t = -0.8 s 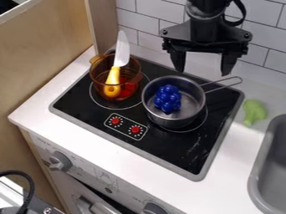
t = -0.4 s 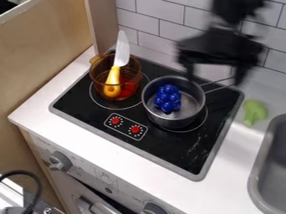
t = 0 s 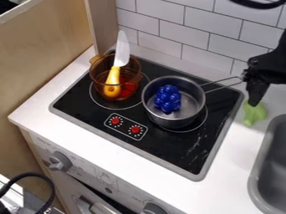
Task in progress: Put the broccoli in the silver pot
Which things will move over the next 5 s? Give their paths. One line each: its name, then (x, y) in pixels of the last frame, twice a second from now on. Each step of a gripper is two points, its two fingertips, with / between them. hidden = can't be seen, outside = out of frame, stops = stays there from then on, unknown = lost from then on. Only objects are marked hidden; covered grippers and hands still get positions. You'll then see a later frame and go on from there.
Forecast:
green toy broccoli: (254, 112) (254, 112) (254, 112) (254, 112) (254, 112) (254, 113) (253, 114) (252, 115) (263, 114) (259, 96) (230, 78)
black robot gripper: (253, 106)/(284, 112) (248, 101)/(284, 107) (244, 98)/(284, 105) (241, 101)/(281, 108) (238, 104)/(278, 110) (238, 107)/(274, 113) (239, 111)/(270, 115) (239, 115)/(267, 118) (249, 114)/(278, 117) (245, 96)/(275, 101) (218, 78)/(246, 84)

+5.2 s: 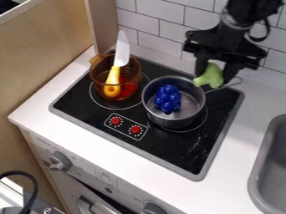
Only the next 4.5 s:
green toy broccoli: (210, 76) (192, 86) (187, 97) (187, 104) stops
black robot gripper: (198, 77)/(225, 83) (181, 87)/(207, 93) (173, 89)/(205, 98) (171, 85)/(211, 95) (173, 76)/(217, 86) (161, 70)/(205, 81) (139, 67)/(181, 77) (117, 62)/(157, 74) (93, 54)/(132, 68) (93, 59)/(133, 75)

